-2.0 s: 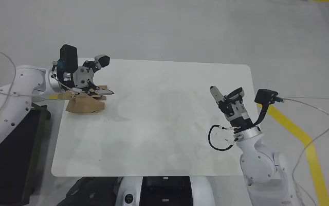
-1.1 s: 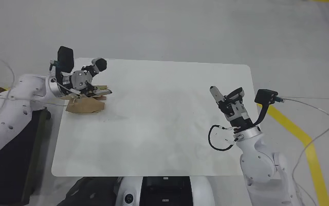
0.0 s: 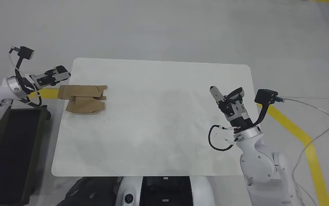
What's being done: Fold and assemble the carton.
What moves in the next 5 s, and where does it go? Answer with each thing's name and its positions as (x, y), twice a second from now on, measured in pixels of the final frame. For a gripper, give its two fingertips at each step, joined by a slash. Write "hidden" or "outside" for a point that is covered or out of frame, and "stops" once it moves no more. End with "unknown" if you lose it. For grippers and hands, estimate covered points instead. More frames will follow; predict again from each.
brown cardboard carton: (84, 98) (84, 98) (84, 98) (84, 98) (84, 98) (84, 98) (82, 94) (80, 89) (78, 85) (90, 74) (116, 77)
robot's left gripper: (67, 72)/(69, 75) (66, 72)/(69, 75) (43, 83)/(52, 77) (47, 95)/(59, 84) (54, 101)/(63, 87) (59, 100)/(65, 89) (60, 95)/(62, 89) (59, 89)/(59, 89) (50, 75)/(50, 74) (62, 58)/(62, 57) (93, 55)/(93, 54)

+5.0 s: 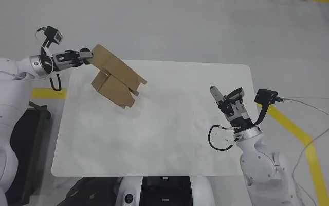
brown cardboard carton: (116, 77) (129, 83) stops
robot's left gripper: (93, 55)/(93, 54) (110, 58)/(110, 58) stops
robot's right gripper: (210, 88)/(231, 88) (210, 88)/(231, 88) (210, 88)/(231, 88) (202, 94)/(220, 95) (169, 119)/(175, 115) (163, 123)/(166, 116) (149, 123)/(152, 118) (143, 117)/(144, 113) (141, 112)/(140, 111) (144, 110)/(142, 110) (140, 110)/(139, 110)

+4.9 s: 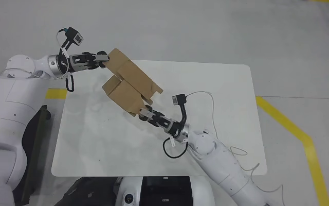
brown cardboard carton: (131, 83) (131, 82) (135, 77) (137, 75) (134, 79) (134, 79) (135, 79) (137, 81) (139, 89) (144, 100) (149, 109)
robot's left gripper: (110, 58)/(110, 58) (110, 58)/(110, 58) (110, 58)/(110, 58) (110, 58)/(110, 58) (110, 58)/(110, 58) (110, 58)/(110, 58) (110, 58)/(110, 58) (110, 58)/(110, 58) (110, 58)/(110, 58) (110, 58)/(110, 58) (116, 67)/(116, 67)
robot's right gripper: (141, 110)/(140, 110) (141, 108)/(141, 108) (154, 96)/(154, 96) (160, 89)/(160, 89) (151, 94)/(150, 94) (143, 94)/(143, 94) (148, 91)/(148, 91) (165, 91)/(165, 91) (152, 96)/(152, 96) (154, 97)/(154, 97) (162, 112)/(161, 112)

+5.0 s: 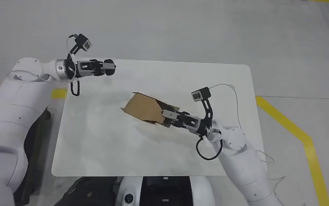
brown cardboard carton: (149, 109) (149, 113) (149, 112) (149, 111) (149, 110) (149, 109) (147, 108) (146, 105) (143, 102) (142, 100) (143, 99)
robot's left gripper: (116, 67)/(116, 67) (125, 88)/(127, 87) (124, 89)/(125, 86) (127, 100)/(122, 92) (131, 105)/(123, 94) (133, 109)/(123, 97) (136, 106)/(122, 89) (138, 105)/(126, 88) (137, 100)/(132, 93) (134, 96)/(134, 96) (135, 96)/(135, 95)
robot's right gripper: (162, 112)/(161, 112) (163, 116)/(162, 116) (163, 114)/(163, 114) (165, 109)/(165, 109) (165, 109)/(164, 109) (167, 105)/(166, 105) (164, 108)/(164, 108) (164, 106)/(163, 107) (164, 106)/(164, 106) (170, 104)/(163, 105) (182, 112)/(157, 111)

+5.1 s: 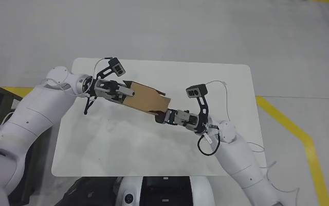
brown cardboard carton: (143, 98) (137, 99) (139, 97) (142, 95) (140, 91) (142, 98) (146, 107) (148, 114) (147, 115) (144, 109) (142, 107)
robot's left gripper: (135, 95)/(135, 94) (136, 92)/(136, 92) (137, 94)/(137, 94) (135, 93)/(134, 93) (134, 95)/(134, 95) (136, 98)/(136, 98) (140, 109)/(140, 109) (143, 116)/(143, 116) (143, 116)/(143, 116) (139, 110)/(139, 110) (135, 108)/(135, 108)
robot's right gripper: (179, 113)/(155, 112) (168, 126)/(142, 123) (162, 123)/(138, 120) (175, 123)/(148, 119) (187, 113)/(159, 110) (197, 113)/(166, 109) (194, 108)/(164, 106) (193, 107)/(164, 105) (190, 110)/(161, 108) (206, 103)/(175, 101) (193, 114)/(171, 112)

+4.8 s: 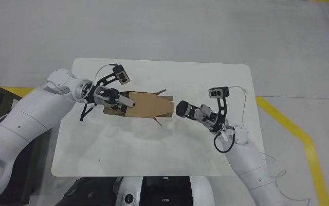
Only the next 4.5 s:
brown cardboard carton: (141, 105) (143, 109) (145, 113) (145, 114) (145, 112) (149, 112) (156, 114) (157, 114) (156, 114) (154, 113)
robot's left gripper: (136, 106)/(135, 106) (141, 114)/(141, 114) (142, 115)/(142, 115) (142, 115)/(142, 115) (140, 110)/(140, 109) (145, 108)/(145, 108) (152, 112)/(152, 111) (154, 114)/(154, 114) (156, 117)/(156, 117) (153, 112)/(153, 112)
robot's right gripper: (204, 107)/(177, 105) (185, 122)/(169, 118) (186, 123)/(170, 118) (186, 123)/(170, 118) (188, 120)/(179, 114) (181, 121)/(176, 118) (177, 119)/(171, 115) (176, 120)/(169, 116) (173, 119)/(169, 116) (170, 120)/(168, 116)

